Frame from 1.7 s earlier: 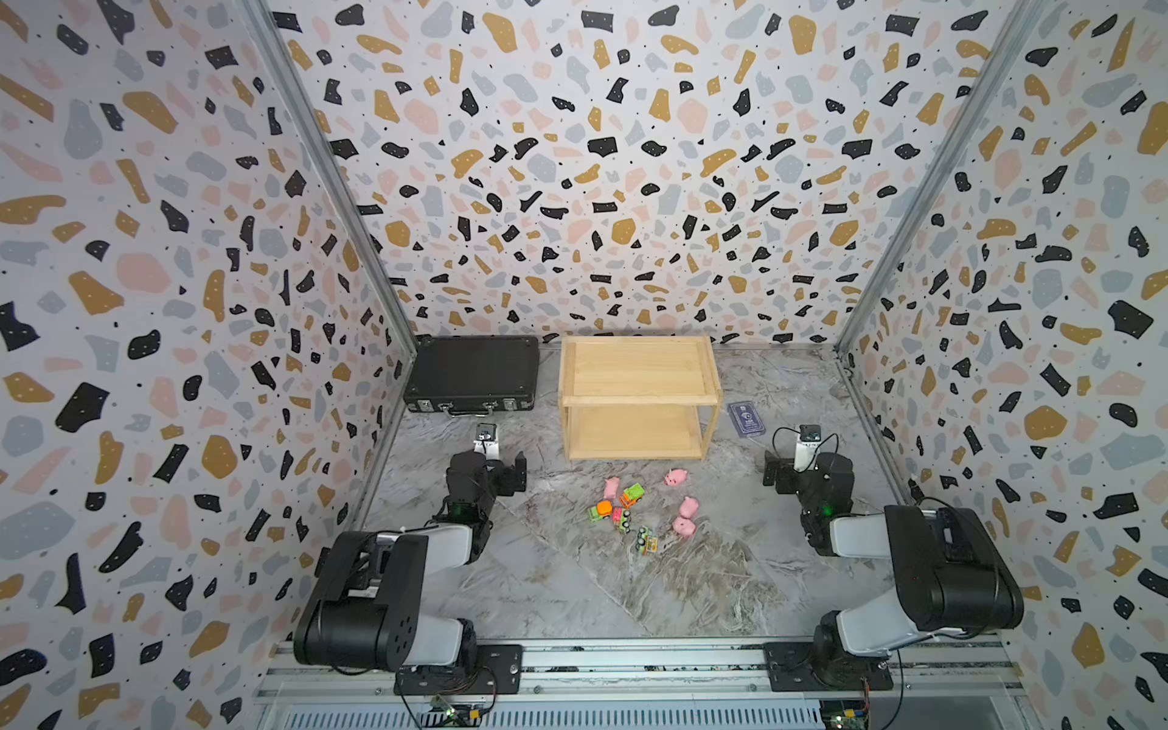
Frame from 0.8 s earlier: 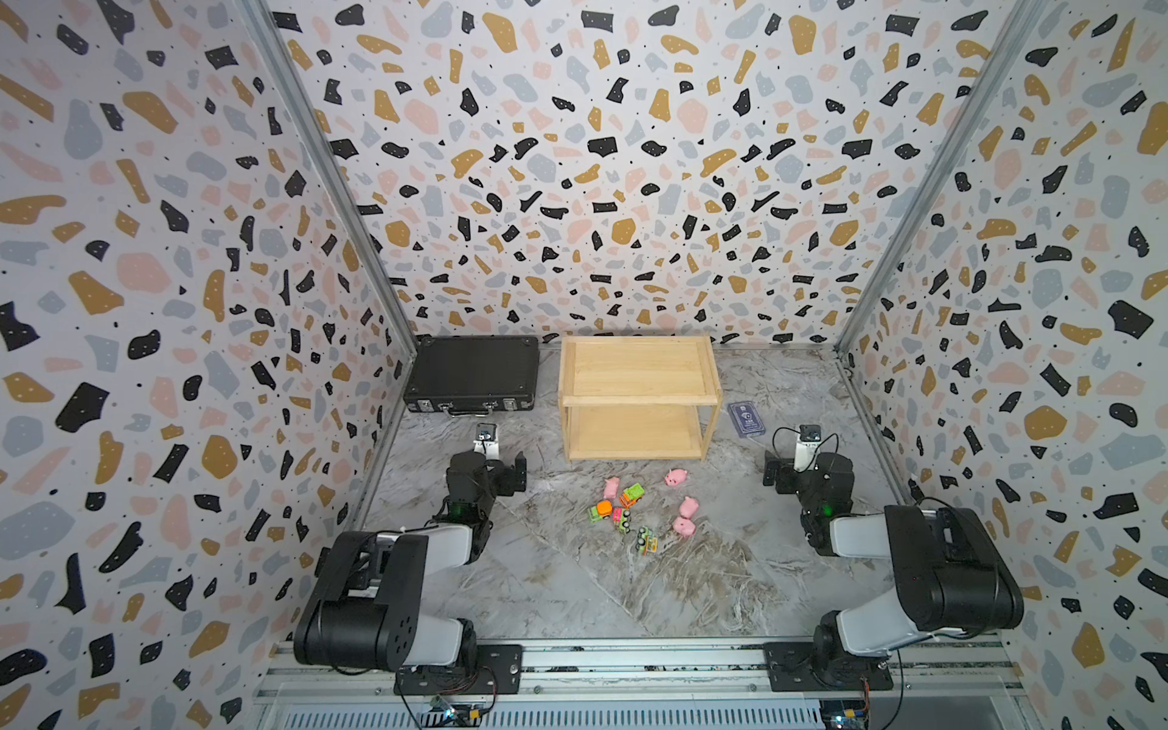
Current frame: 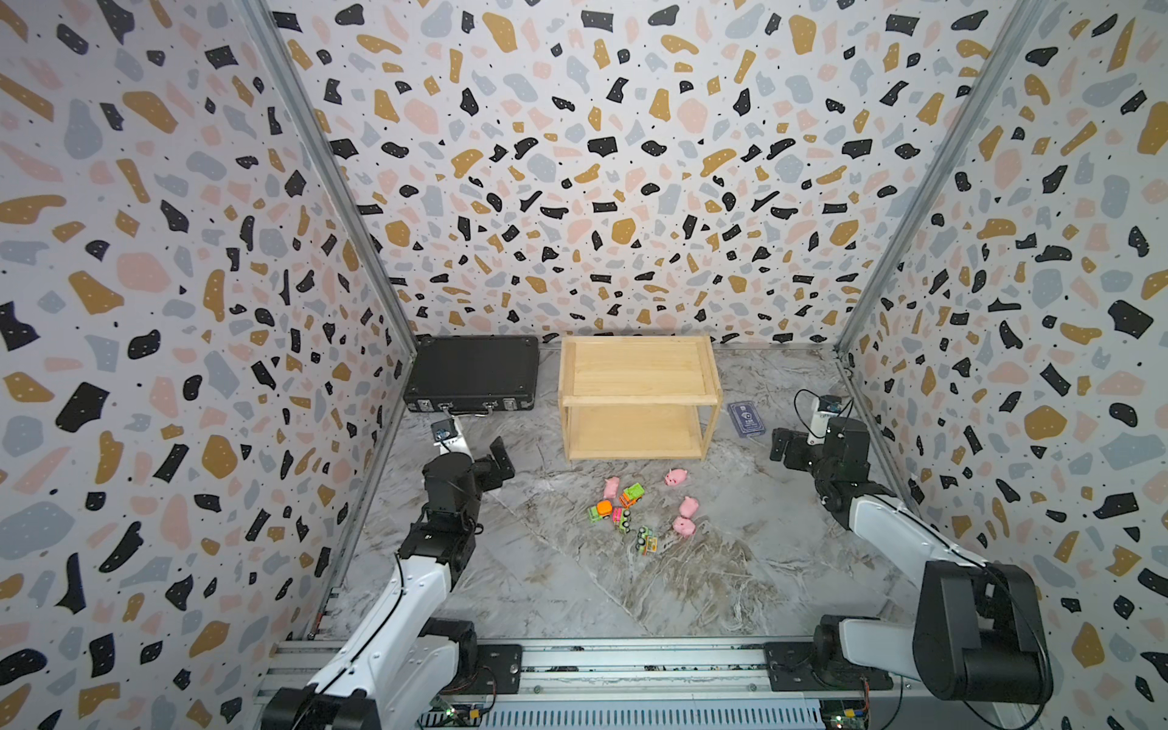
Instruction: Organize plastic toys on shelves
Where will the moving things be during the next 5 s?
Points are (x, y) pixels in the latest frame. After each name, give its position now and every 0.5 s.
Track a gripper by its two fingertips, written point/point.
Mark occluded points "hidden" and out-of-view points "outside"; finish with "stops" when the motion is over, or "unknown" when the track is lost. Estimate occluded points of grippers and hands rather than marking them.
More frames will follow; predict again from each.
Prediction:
left gripper: (496, 438)/(509, 465) (563, 477)/(563, 503) (596, 488)/(591, 511) (606, 481)/(604, 499) (610, 475)/(607, 490) (612, 468)/(607, 483) (597, 463)/(591, 479) (587, 409)/(581, 426) (602, 367)/(595, 382) (618, 361)/(608, 375) (622, 365)/(608, 379)
right gripper: (776, 431)/(770, 458) (751, 455)/(760, 480) (740, 467)/(756, 490) stops

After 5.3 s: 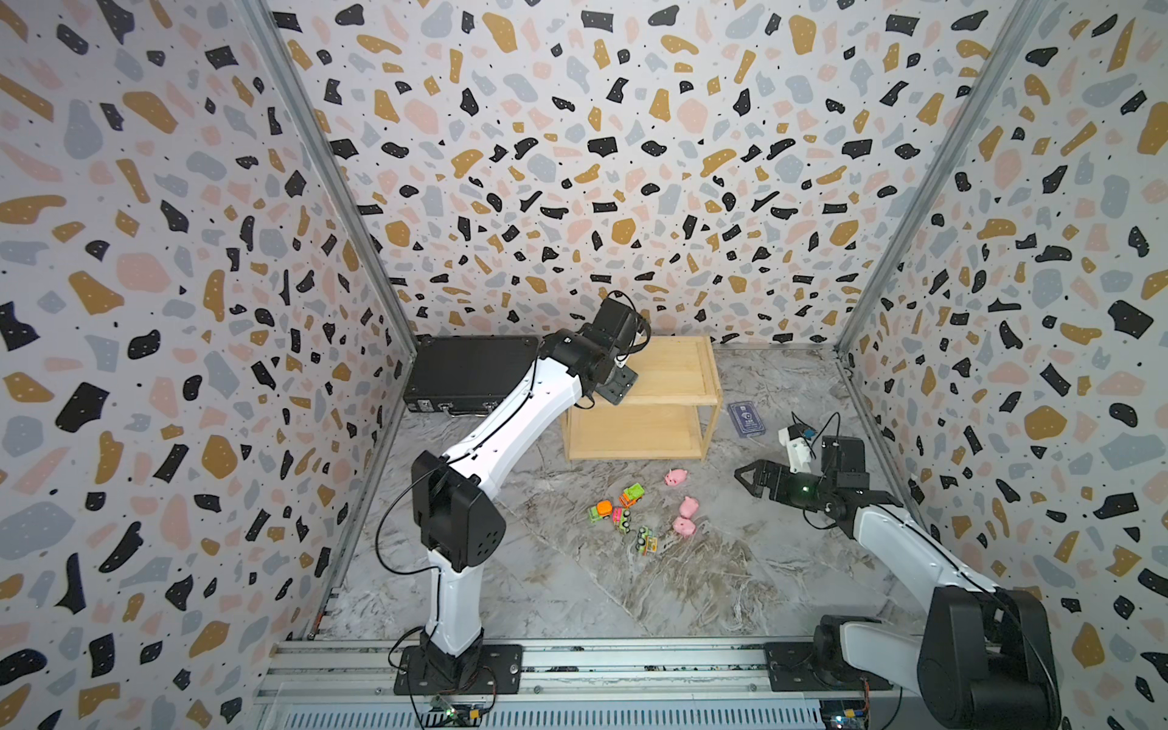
pink toy pig: (688, 507) (688, 507) (688, 507) (688, 507) (687, 507) (683, 500) (672, 474) (651, 409) (635, 379) stops
left gripper: (626, 369)/(608, 383) (589, 410)/(580, 433) (553, 451)/(553, 484) stops
right gripper: (734, 473)/(756, 495) (716, 484)/(734, 504) (699, 495)/(712, 513) (687, 500)/(698, 518) (688, 498)/(695, 514) (689, 493)/(694, 505) (680, 465)/(685, 475) (658, 401)/(664, 411) (641, 372)/(648, 382) (638, 372)/(654, 387) (671, 384)/(695, 410)

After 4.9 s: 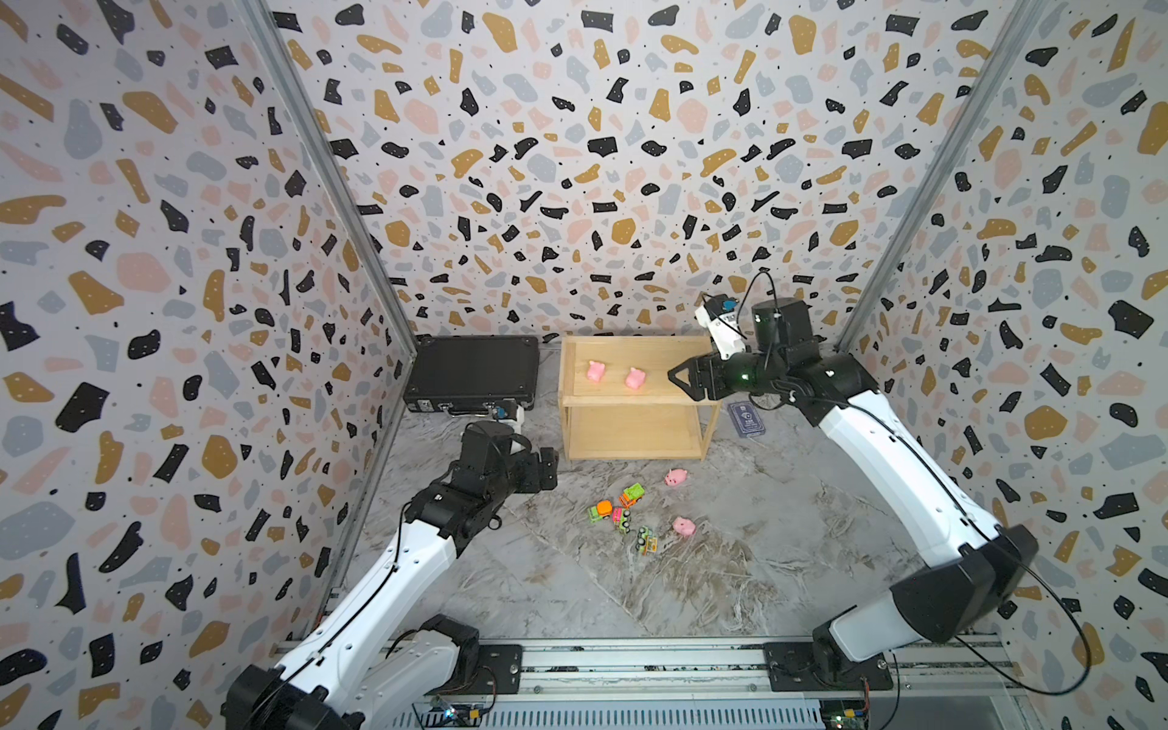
pink toy pig: (683, 526) (683, 526) (683, 526) (683, 526) (681, 526) (679, 511) (673, 504) (666, 511) stops
left gripper: (555, 451)/(555, 484) (556, 451)/(556, 484) (557, 451)/(557, 484) (558, 452)/(557, 485) (558, 453)/(557, 485) (596, 467)/(584, 502) (644, 514)/(613, 543) (639, 500)/(637, 553) (646, 500)/(645, 544) (656, 510)/(654, 536) (663, 516)/(659, 527)
right gripper: (668, 372)/(692, 398) (694, 462)/(719, 486) (691, 503)/(710, 522) (684, 517)/(699, 532) (681, 520)/(691, 531) (681, 504)/(688, 515) (675, 497)/(680, 506) (668, 502)/(673, 509) stops

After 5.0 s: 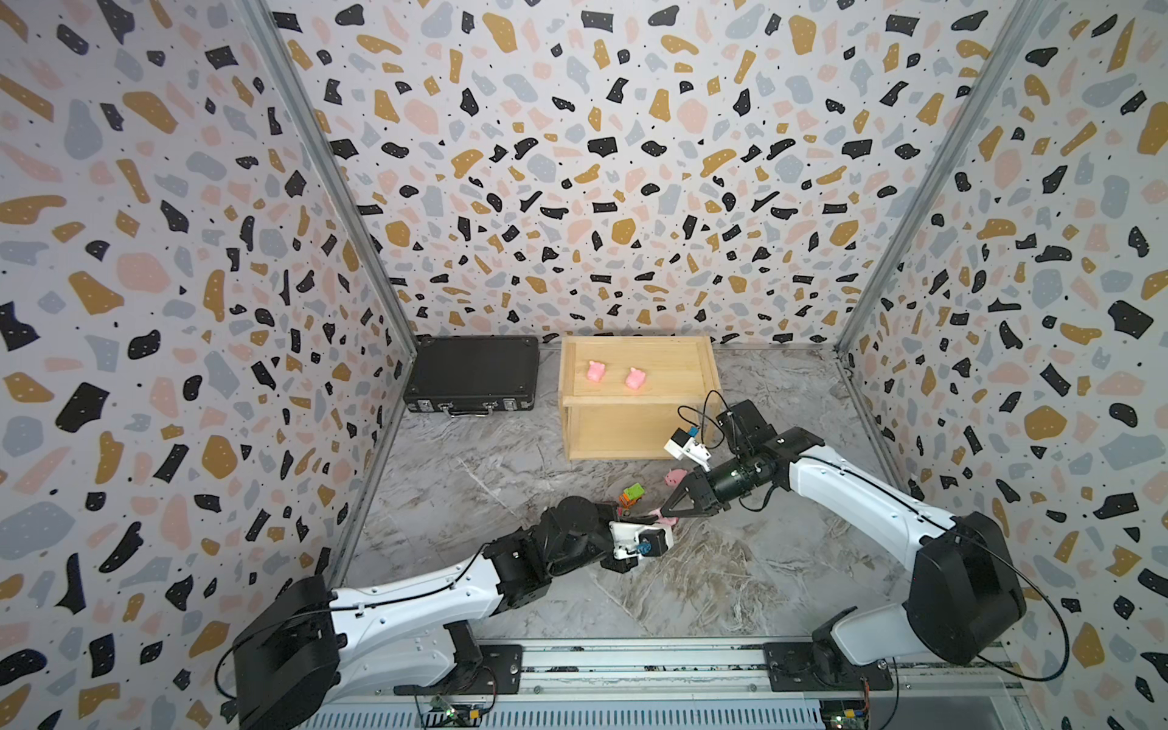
pink toy pig: (662, 516) (646, 489) (646, 472) (659, 465) (662, 461) (662, 458) (662, 458) (664, 413) (671, 387) (668, 382) (665, 377)
left gripper: (664, 518)/(661, 529) (646, 490)/(641, 500) (644, 471)/(639, 480) (656, 461)/(652, 470) (658, 457)/(655, 466) (659, 455)/(655, 464) (663, 454)/(661, 465) (604, 450)/(598, 481) (571, 460)/(566, 498) stops
right gripper: (661, 507)/(666, 516) (682, 482)/(676, 501) (693, 460)/(679, 486) (685, 452)/(671, 474) (675, 457)/(669, 468) (672, 458)/(668, 466) (672, 458)/(668, 465) (673, 414)/(675, 423) (680, 385)/(682, 394) (676, 378)/(677, 389) (671, 372)/(671, 384)

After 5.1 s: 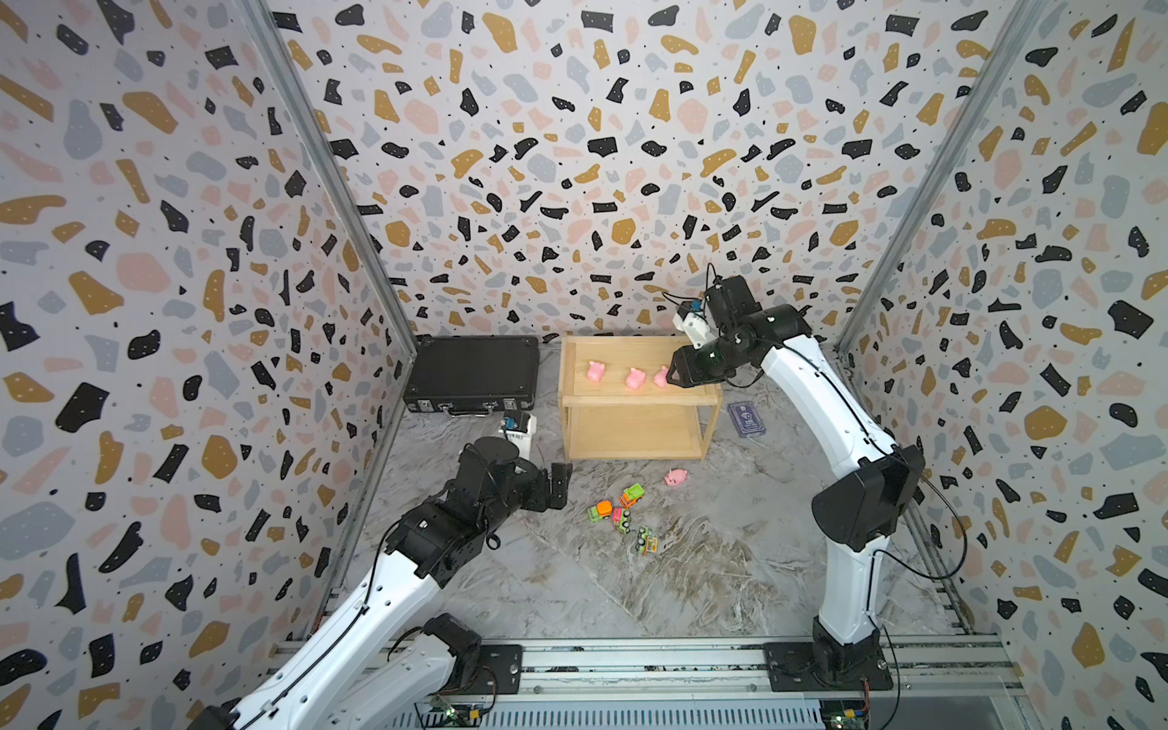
pink toy pig: (675, 476) (675, 476) (675, 476) (675, 476) (675, 476) hidden hidden (686, 471) (680, 470) (678, 436) (694, 372)
right gripper: (670, 370)/(670, 383) (696, 399)/(708, 420) (696, 460)/(716, 484) (680, 479)/(695, 501) (670, 476)/(683, 493) (667, 475)/(678, 490) (671, 472)/(680, 487) (682, 467)/(687, 482) (681, 463)/(684, 476) (680, 429)/(683, 440) (696, 368)/(699, 379)

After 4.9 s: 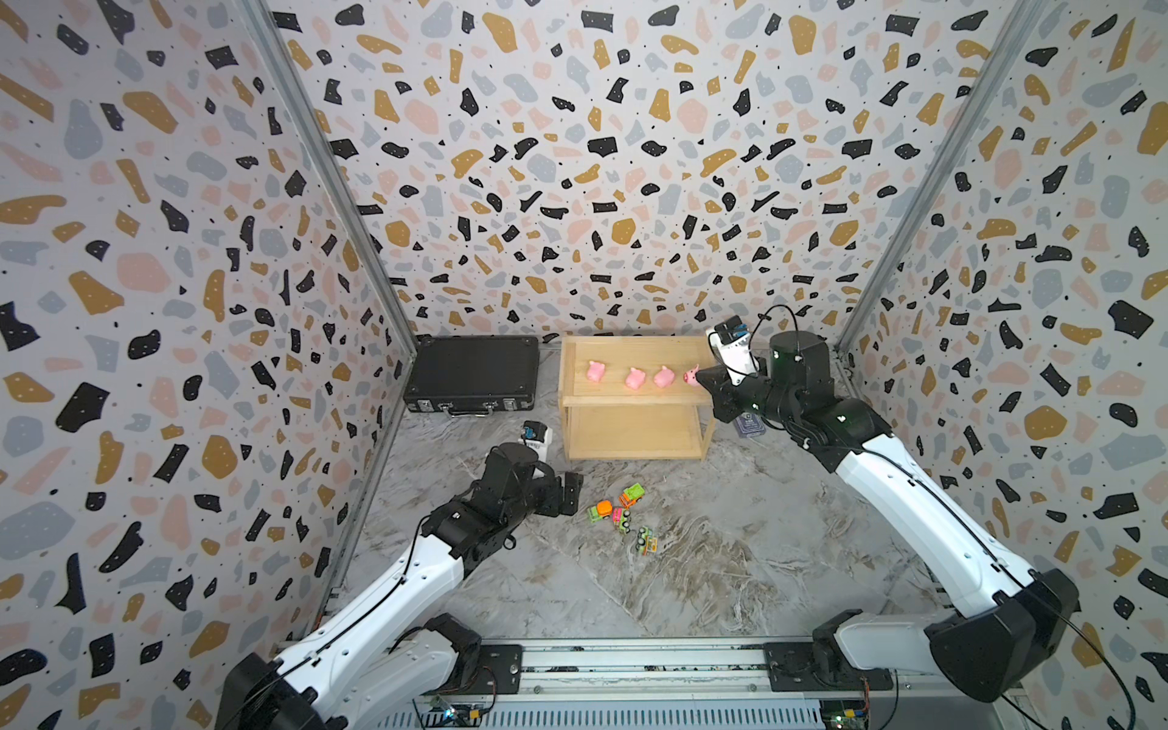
orange and green toy truck: (602, 509) (602, 509) (602, 509) (602, 509) (602, 509) (602, 509) (604, 508) (606, 508) (606, 506) (603, 495) (597, 473)
left gripper: (582, 474)/(577, 511) (582, 474)/(577, 511) (582, 474)/(577, 511) (586, 480)/(579, 516) (597, 494)/(585, 527) (605, 506)/(590, 537) (606, 504)/(599, 531) (606, 501)/(608, 522) (606, 500)/(610, 517) (603, 490)/(608, 505) (599, 465)/(608, 478)
right gripper: (699, 372)/(701, 383) (686, 349)/(690, 361) (677, 355)/(688, 369) (677, 380)/(693, 397) (689, 431)/(711, 455) (694, 458)/(720, 487) stops

